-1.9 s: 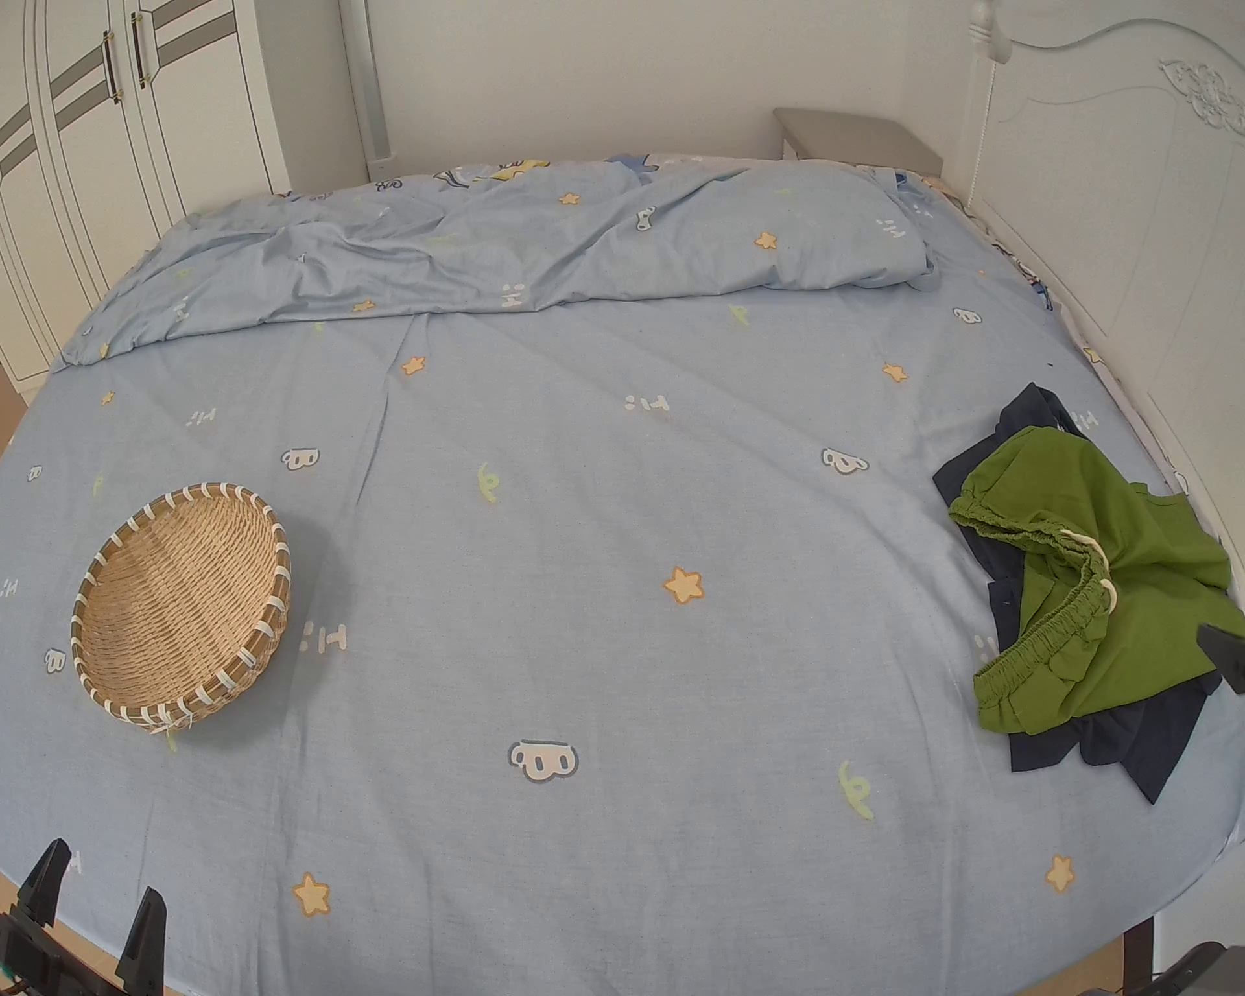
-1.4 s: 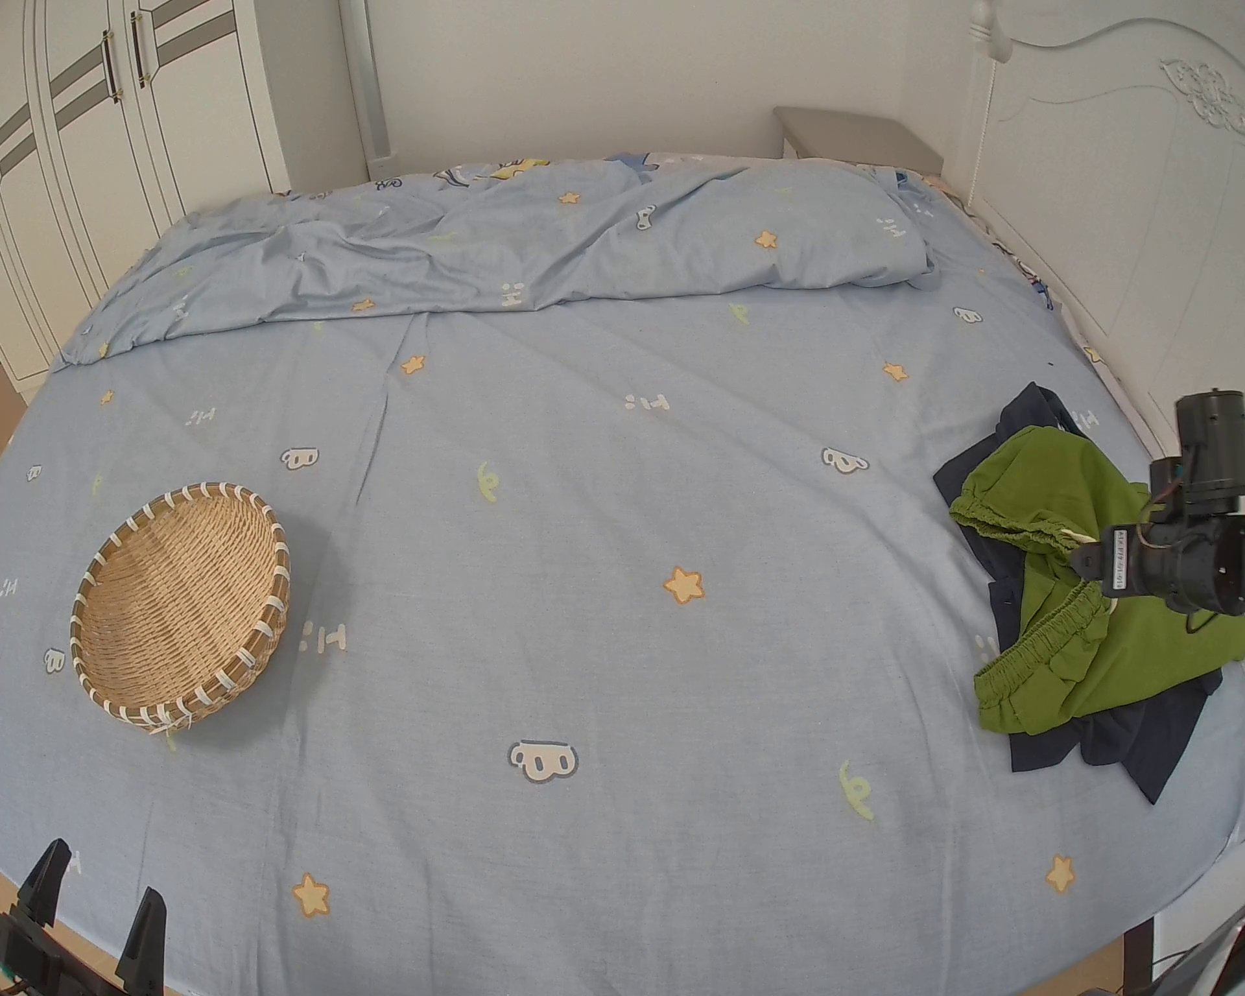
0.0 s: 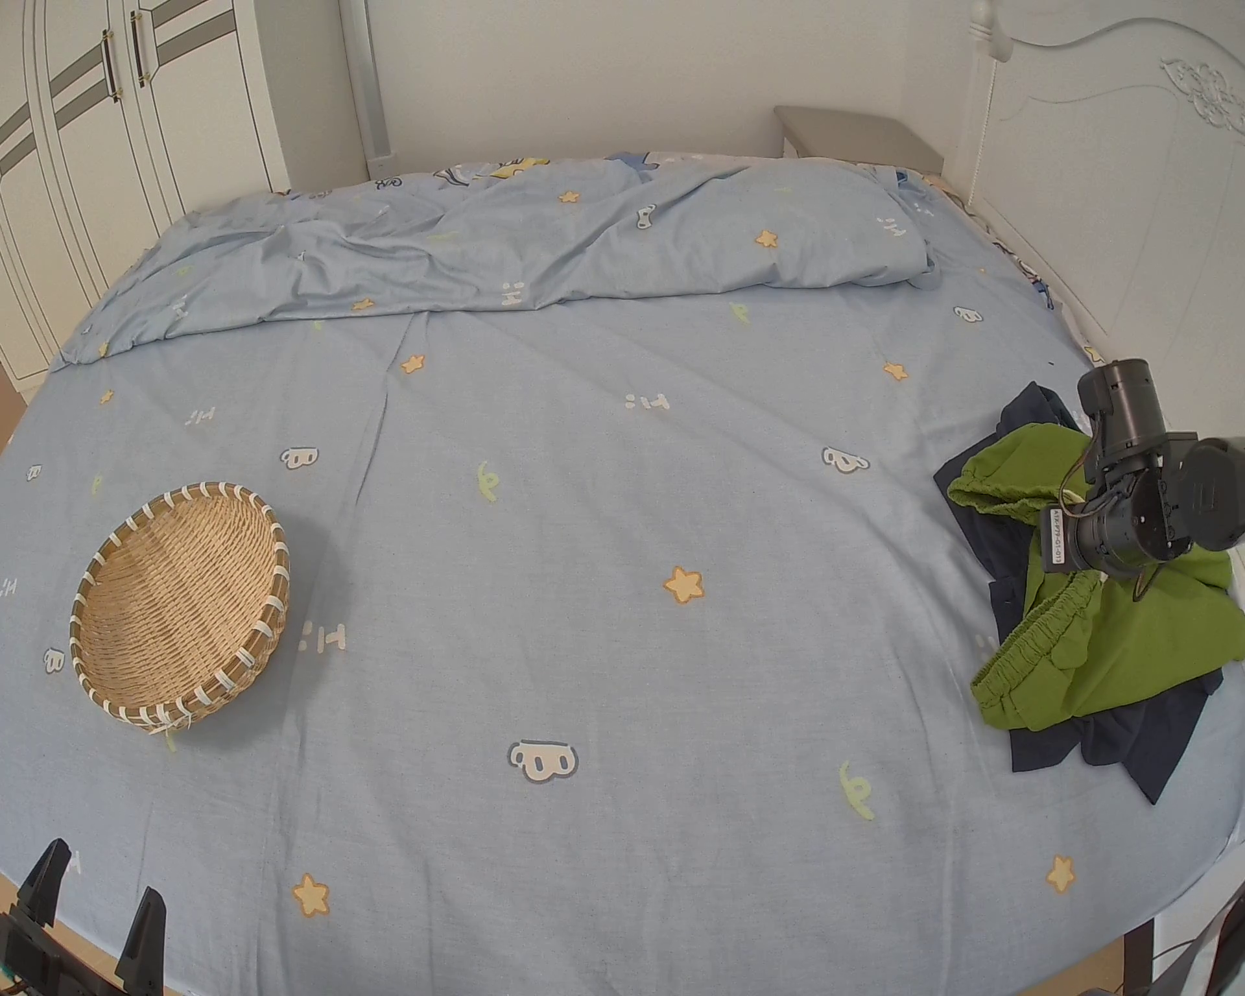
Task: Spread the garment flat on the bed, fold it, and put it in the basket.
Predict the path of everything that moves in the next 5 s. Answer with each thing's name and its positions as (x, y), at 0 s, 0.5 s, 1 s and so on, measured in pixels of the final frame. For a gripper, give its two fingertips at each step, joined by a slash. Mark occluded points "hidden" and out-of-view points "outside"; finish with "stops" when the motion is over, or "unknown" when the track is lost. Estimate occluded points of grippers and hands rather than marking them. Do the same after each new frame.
green drawstring shorts: (1093, 580) (1015, 572) (833, 596) (708, 664) (696, 673) (696, 673) (696, 673) (696, 673) (696, 673) (696, 673) (679, 676)
robot's left gripper: (60, 836)/(147, 886) (59, 836)/(147, 886) (59, 836)/(147, 886) (59, 836)/(147, 886) (59, 835)/(147, 886) outside/(33, 823) (182, 712)/(225, 746) (345, 777)/(398, 801) (389, 798)/(437, 814) (438, 804)/(455, 809) (389, 806)/(393, 805)
robot's right gripper: (1059, 546)/(1069, 545) (934, 454)/(945, 457) (645, 384)/(662, 389) (503, 489)/(519, 492) (426, 568)/(562, 579) (551, 488)/(679, 522) (834, 471)/(912, 530) (936, 514)/(990, 563) (956, 529)/(1005, 574) (956, 530)/(1005, 576) (953, 544)/(1002, 588)

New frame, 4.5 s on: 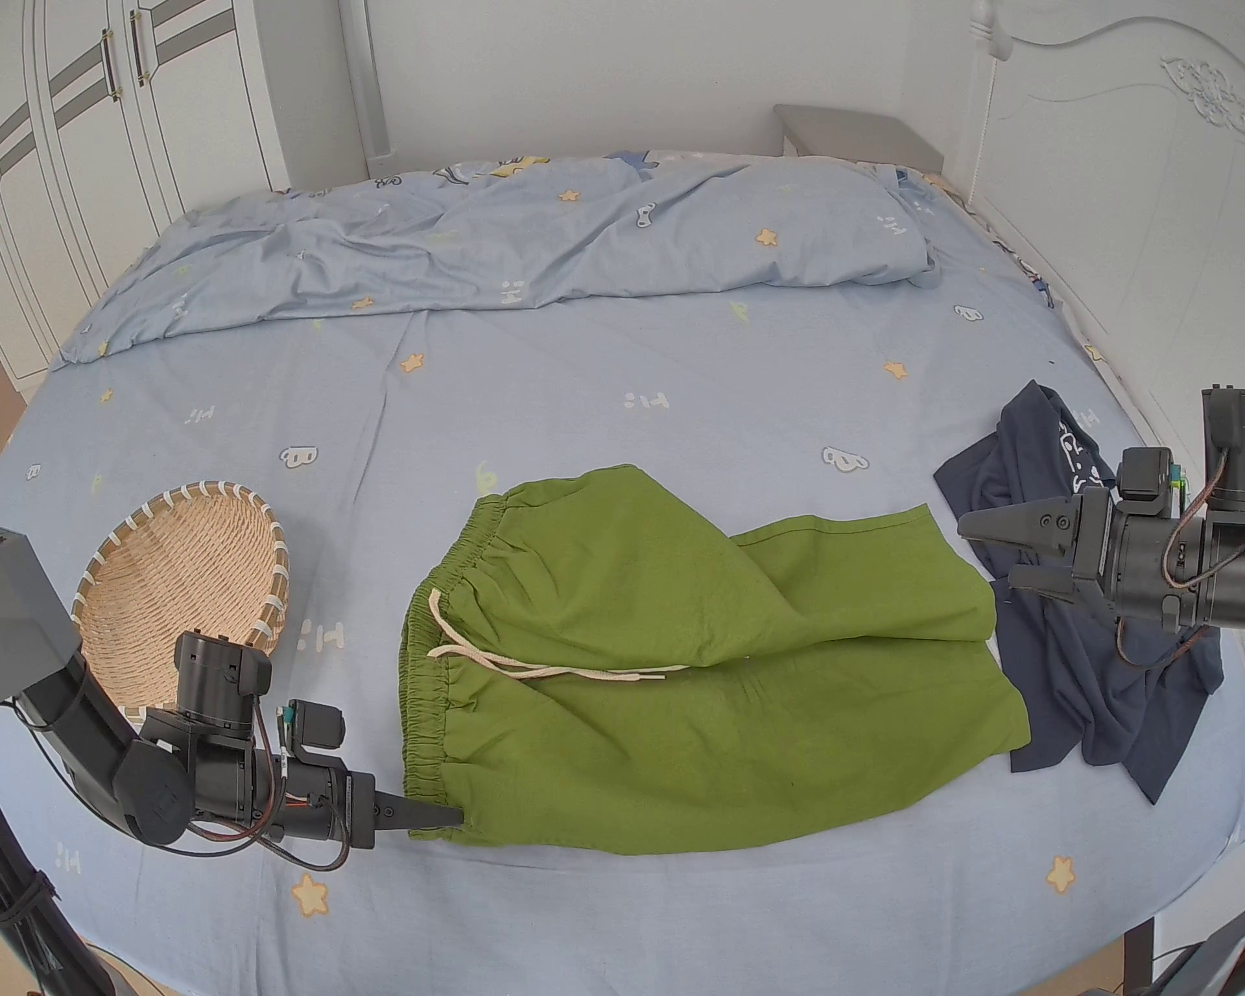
green drawstring shorts: (696, 673) (679, 676) (661, 680) (644, 683) (644, 683) (644, 683) (643, 690) (637, 729) (632, 767) (628, 797) (628, 807)
robot's left gripper: (438, 804)/(455, 809) (389, 806)/(393, 805) (336, 802)/(339, 800) (340, 793)/(342, 791) (344, 795)/(347, 793) (347, 796)/(350, 794) (344, 793)/(346, 791) (336, 824)/(338, 820) (311, 888)/(314, 886) (310, 932)/(314, 931) (297, 949)/(328, 943)
robot's right gripper: (956, 530)/(1005, 576) (953, 544)/(1002, 588) (946, 682)/(998, 706) (954, 772)/(990, 785) (928, 783)/(957, 799) (910, 786)/(938, 802) (929, 801)/(931, 803) (951, 817)/(954, 819) (962, 883)/(966, 884) (957, 931)/(961, 930) (938, 941)/(970, 934)

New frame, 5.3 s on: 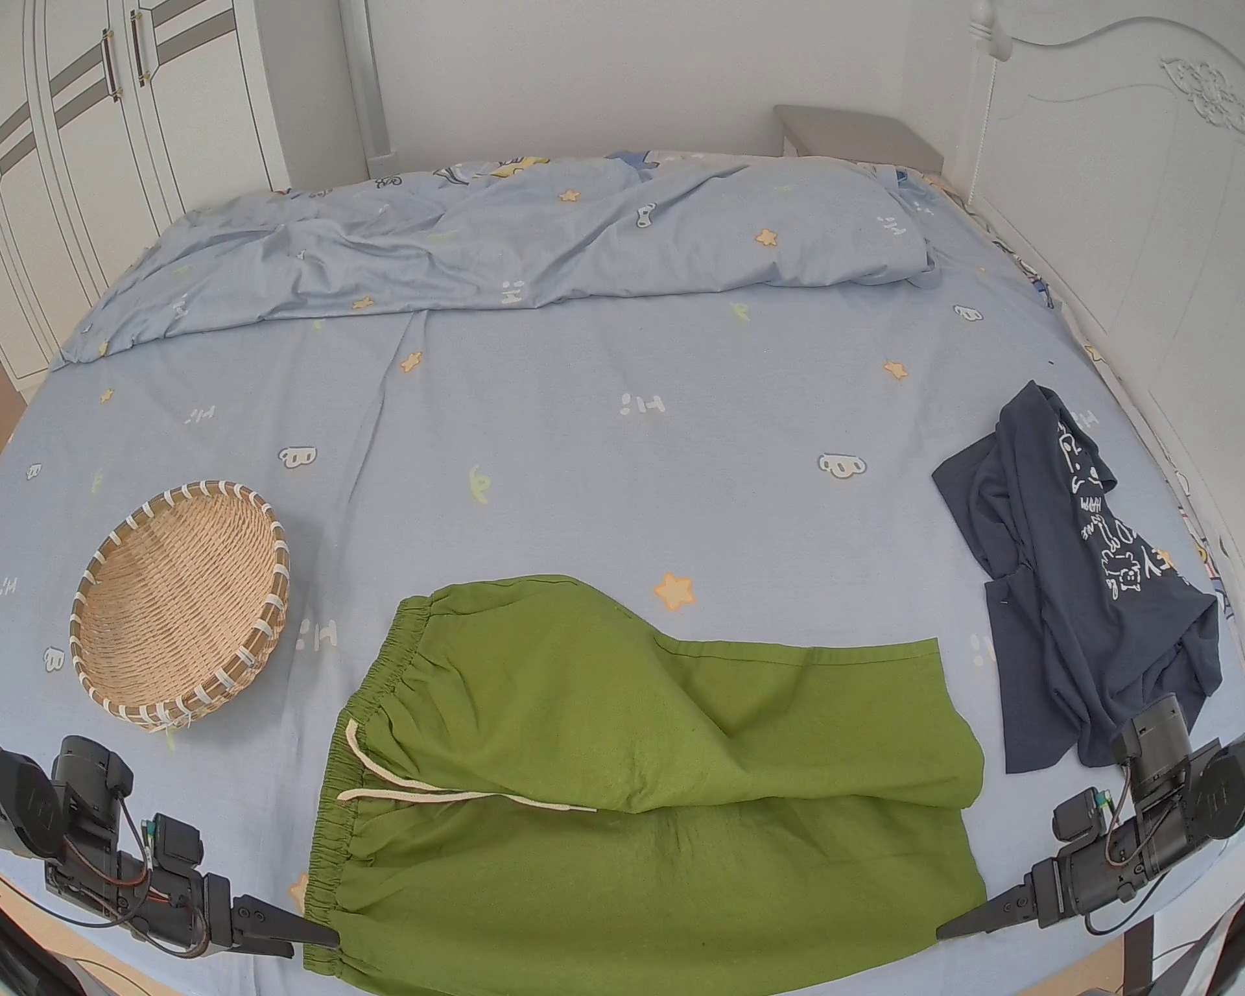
robot's left gripper: (288, 944)/(330, 932) (231, 813)/(269, 787) (287, 564)/(331, 514) (381, 562)/(429, 507) (400, 601)/(448, 549) (408, 613)/(451, 567) (423, 596)/(428, 591) (392, 580)/(396, 575) stops
robot's right gripper: (935, 935)/(979, 926) (988, 810)/(1031, 801) (1021, 569)/(1061, 572) (996, 565)/(1037, 567) (989, 572)/(1031, 573) (985, 577)/(1027, 577) (979, 583)/(1021, 584) (953, 606)/(999, 610) (911, 639)/(960, 640) (885, 653)/(925, 652) (907, 657)/(911, 657)

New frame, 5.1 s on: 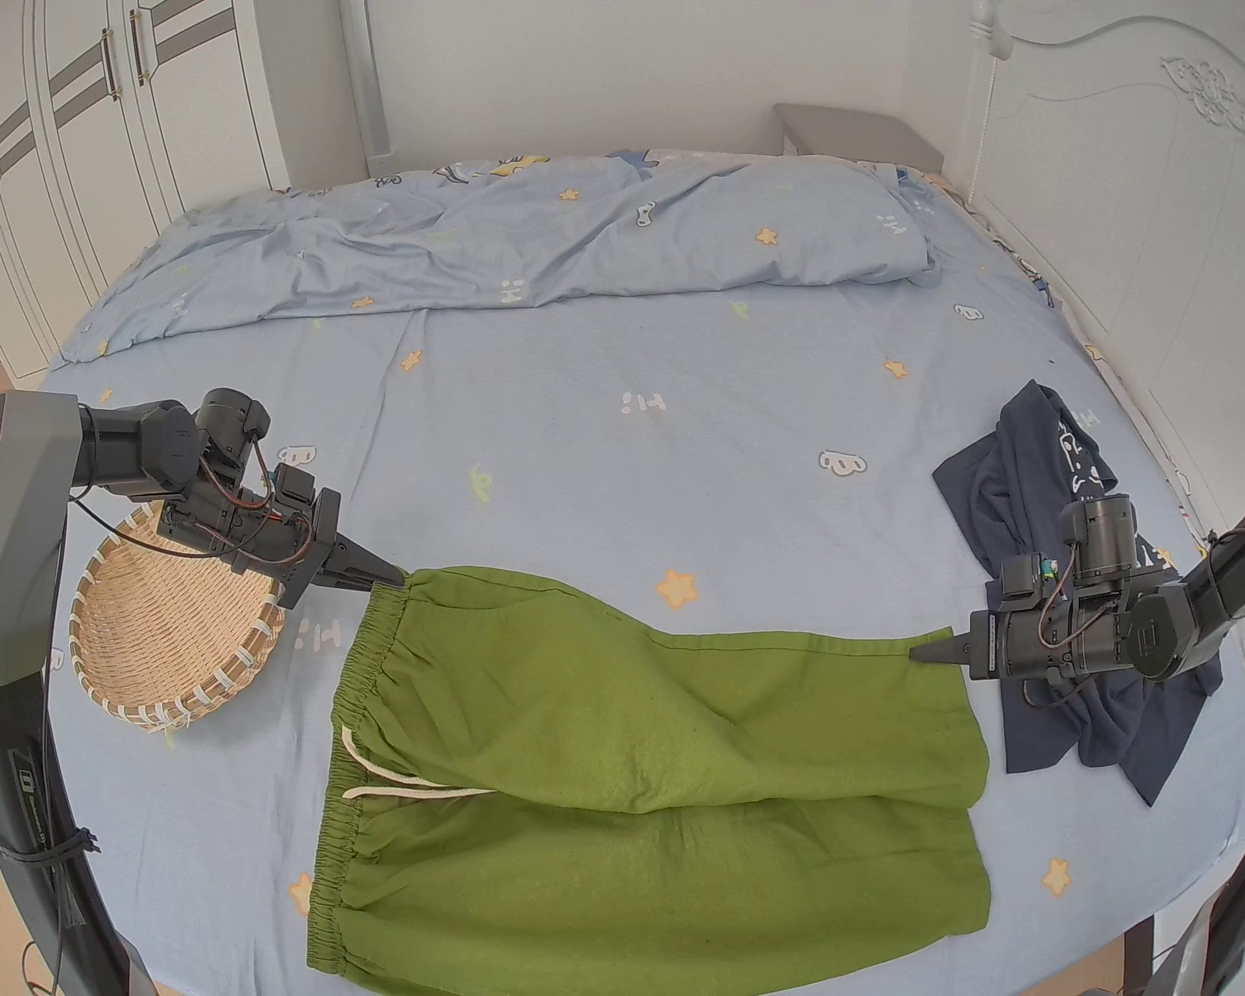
green drawstring shorts: (626, 796) (630, 791) (632, 787) (632, 786) (632, 786) (632, 786) (632, 786) (636, 777) (650, 734) (650, 696) (650, 685)
robot's left gripper: (389, 579)/(394, 574) (380, 565)/(385, 560) (384, 565)/(388, 560) (384, 565)/(388, 560) (384, 565)/(389, 560) (385, 566)/(389, 560) (385, 566)/(390, 561) (382, 562)/(386, 557) (349, 530)/(353, 524) (324, 500)/(328, 495) (327, 477)/(331, 473)
robot's right gripper: (910, 654)/(914, 654) (915, 639)/(919, 639) (915, 646)/(919, 646) (913, 642)/(927, 642) (894, 638)/(951, 637) (897, 629)/(954, 628) (925, 631)/(928, 631) (934, 613)/(938, 613) (946, 471)/(951, 471) (908, 387)/(912, 388) (871, 368)/(876, 369)

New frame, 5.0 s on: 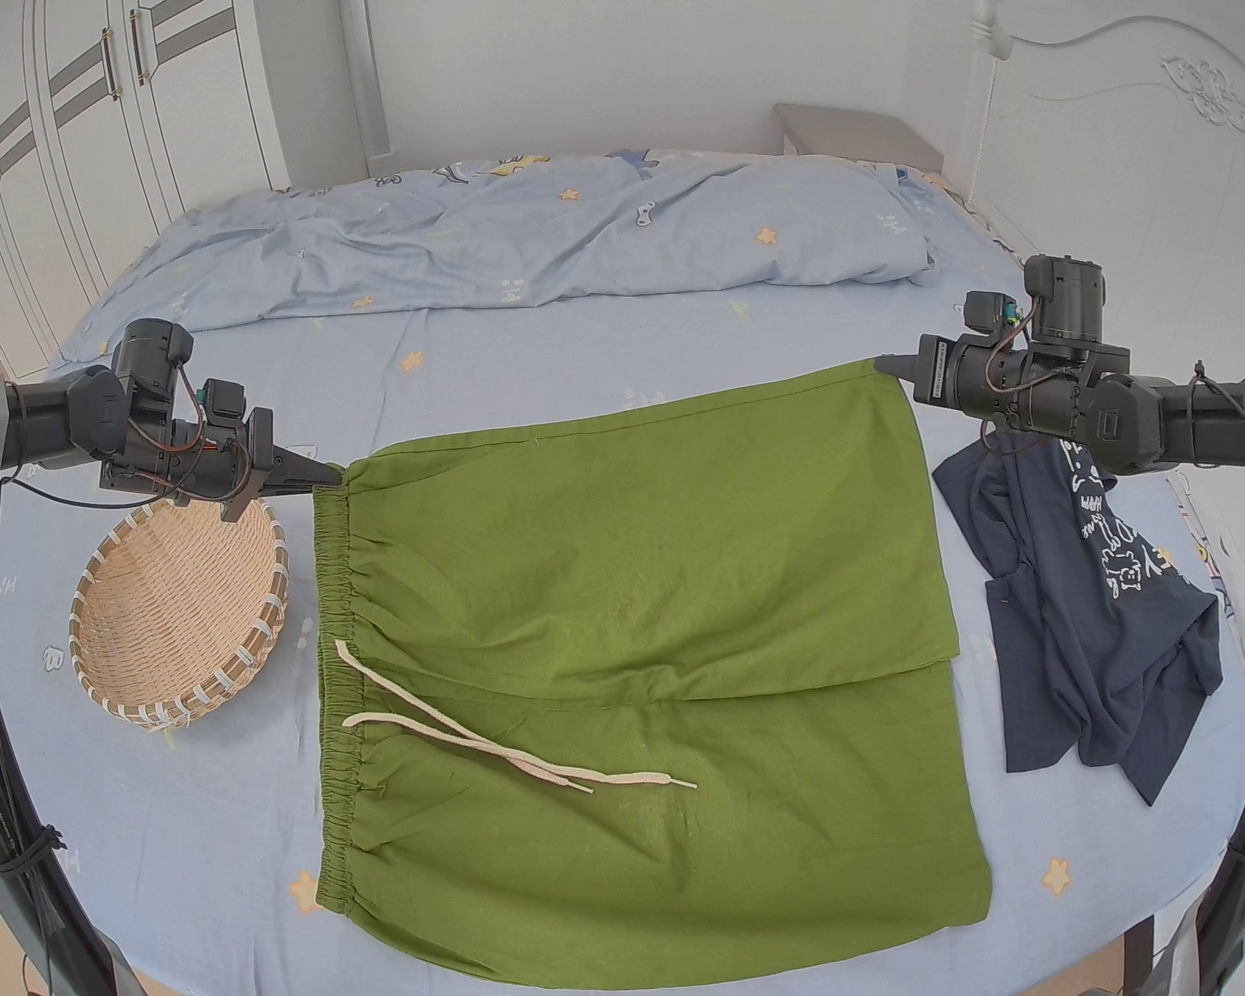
green drawstring shorts: (650, 685) (648, 700) (646, 716) stops
robot's left gripper: (327, 477)/(331, 473) (335, 487)/(339, 483) (324, 506)/(366, 463) (328, 552)/(372, 503) (315, 771)/(358, 732) (308, 896)/(351, 897) (338, 895)/(382, 901) (340, 879)/(380, 884) (342, 889)/(347, 889) (328, 904)/(332, 904) (325, 901)/(329, 901)
robot's right gripper: (871, 368)/(876, 369) (857, 391)/(862, 392) (823, 407)/(886, 415) (863, 454)/(928, 472) (911, 623)/(975, 632) (923, 714)/(983, 716) (919, 722)/(980, 721) (918, 726)/(980, 724) (919, 752)/(981, 748) (923, 903)/(986, 879) (897, 925)/(947, 906)

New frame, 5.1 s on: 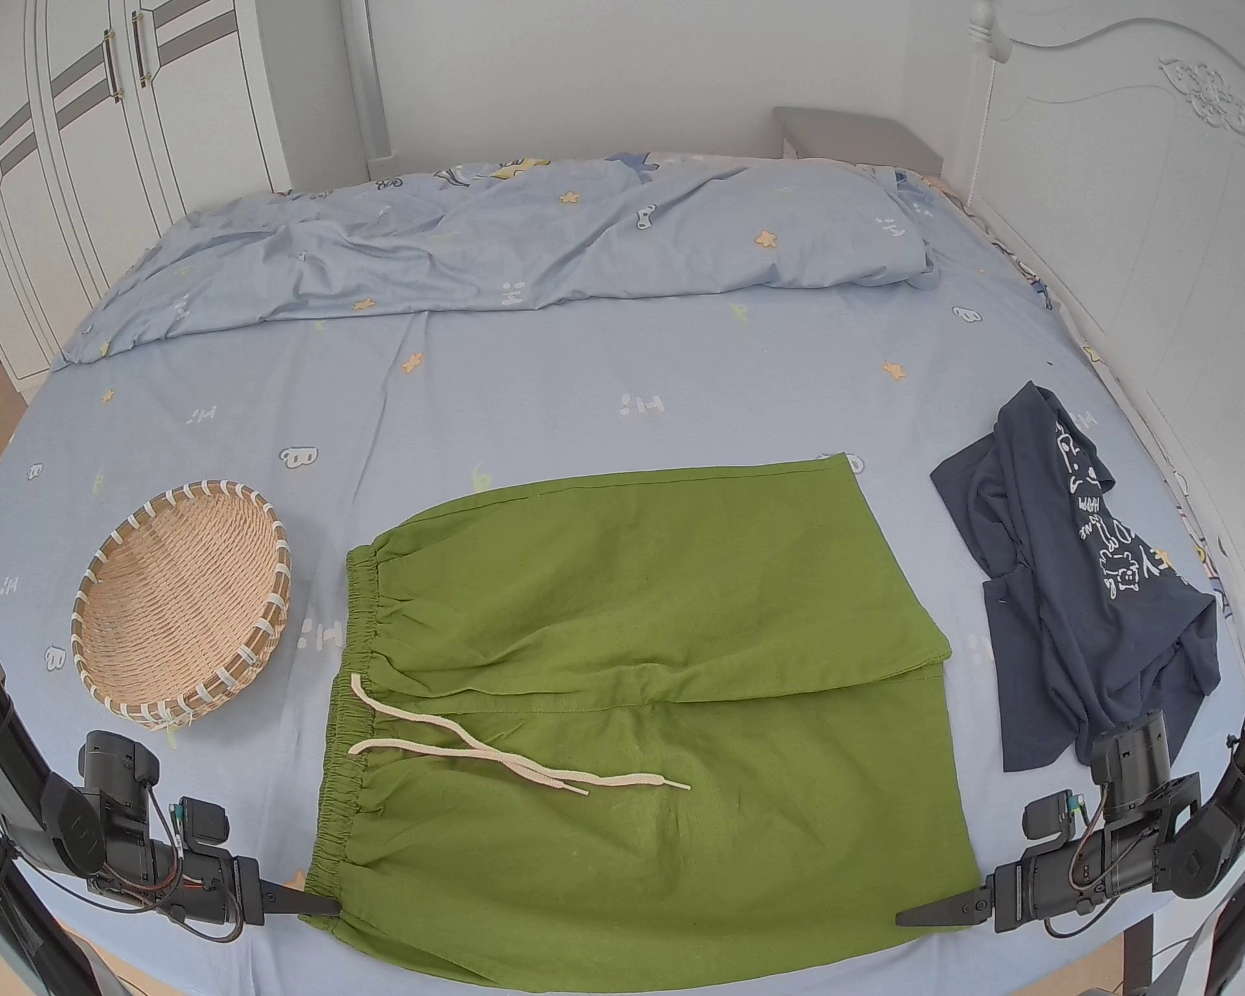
green drawstring shorts: (640, 724) (640, 724) (640, 722) (639, 684) (639, 647) (640, 612) (649, 592) (647, 596) (652, 607) (663, 606) (661, 599)
robot's left gripper: (325, 901)/(329, 901) (325, 901)/(329, 901) (317, 898)/(321, 897) (312, 902)/(316, 900) (285, 787)/(288, 783) (282, 613)/(286, 606) (311, 539)/(315, 532) (320, 537)/(324, 530) (319, 546)/(322, 538) (318, 543)/(321, 535) (306, 531)/(309, 523)
robot's right gripper: (894, 916)/(943, 900) (916, 911)/(937, 908) (945, 907)/(948, 907) (965, 904)/(968, 903) (1002, 720)/(1005, 721) (992, 530)/(994, 533) (946, 407)/(949, 410) (922, 473)/(926, 477) (974, 584)/(977, 587) (1001, 532)/(1004, 535) (936, 443)/(939, 447)

